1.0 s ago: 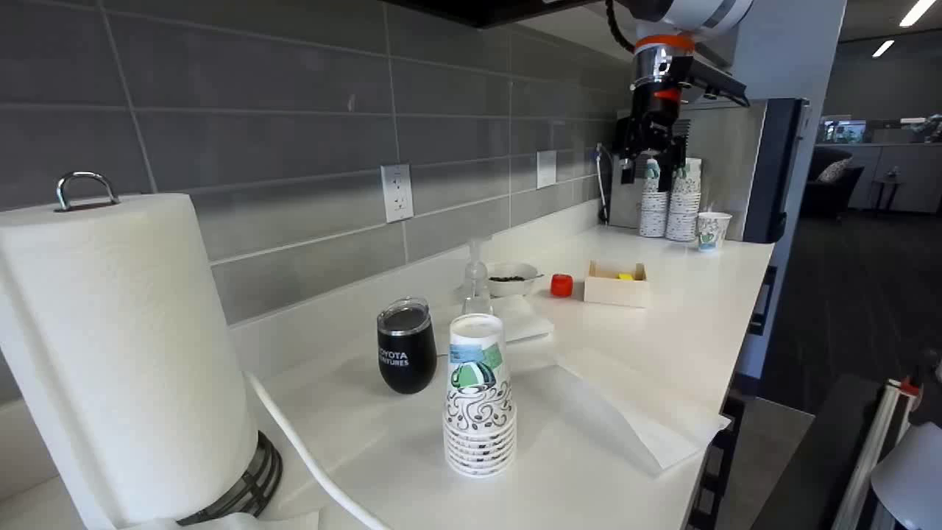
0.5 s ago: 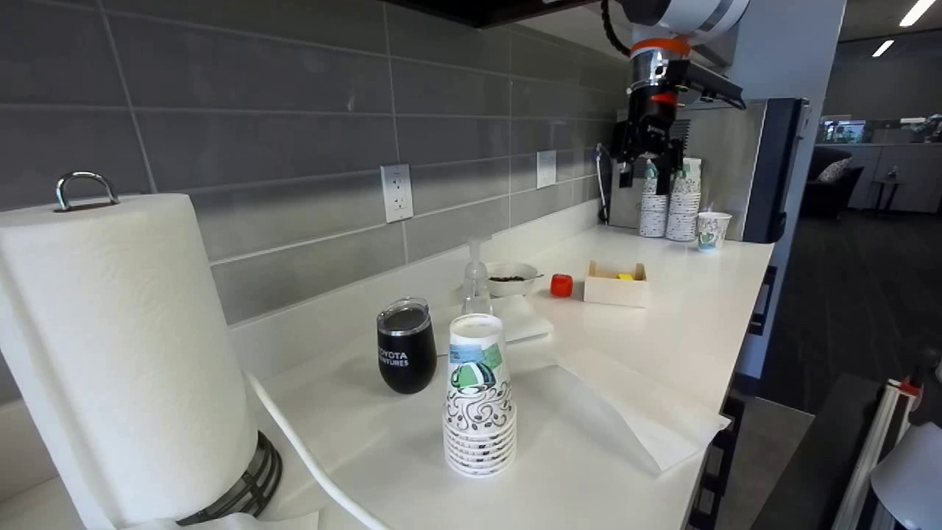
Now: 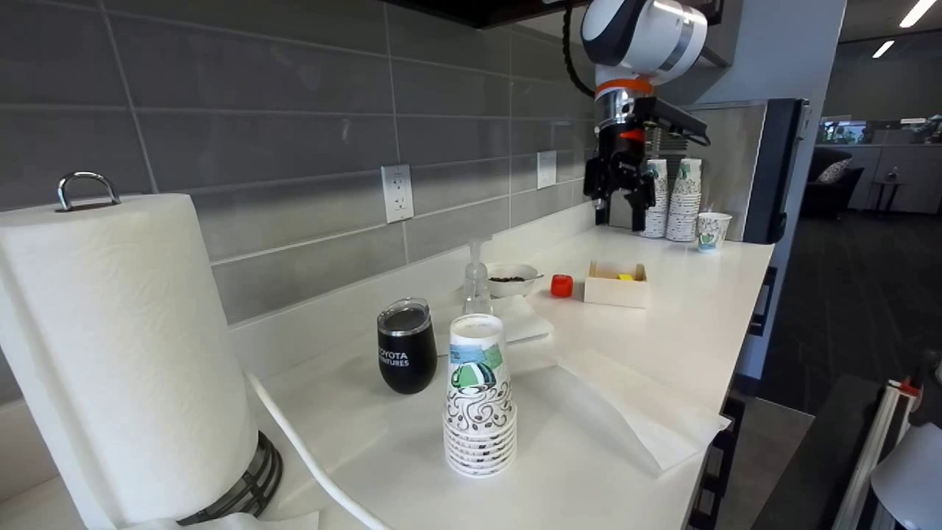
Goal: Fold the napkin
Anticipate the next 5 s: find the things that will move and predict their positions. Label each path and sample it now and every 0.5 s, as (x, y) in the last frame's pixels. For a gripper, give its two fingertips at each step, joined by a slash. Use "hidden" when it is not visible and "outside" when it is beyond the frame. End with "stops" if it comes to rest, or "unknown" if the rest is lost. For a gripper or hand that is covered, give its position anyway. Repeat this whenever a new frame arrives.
gripper: (638, 231)/(605, 226) (630, 281)/(598, 278) (644, 314)/(611, 312) (633, 340)/(599, 339) (608, 342)/(574, 348) (618, 329)/(589, 358) (618, 333)/(592, 374) (595, 355)/(561, 392) (606, 349)/(576, 390) (625, 332)/(598, 376) (640, 309)/(612, 354)

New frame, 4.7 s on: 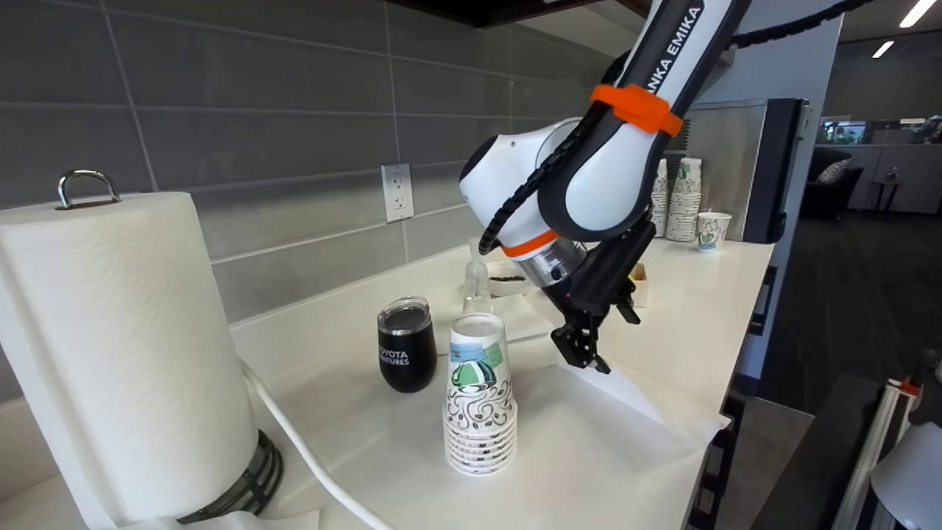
white paper napkin: (637, 402) (642, 397) (646, 396) (648, 399) (650, 401) (651, 402) (643, 399) (637, 395) (632, 392) (627, 389) (612, 386)
gripper: (631, 322)/(604, 367) (645, 308)/(617, 352) (673, 309)/(642, 352) (679, 329)/(644, 369) (659, 353)/(619, 386) (660, 379)/(619, 410) (657, 390)/(615, 417) (656, 394)/(614, 418) (652, 393)/(612, 418) (647, 393)/(608, 416) (627, 385)/(589, 406)

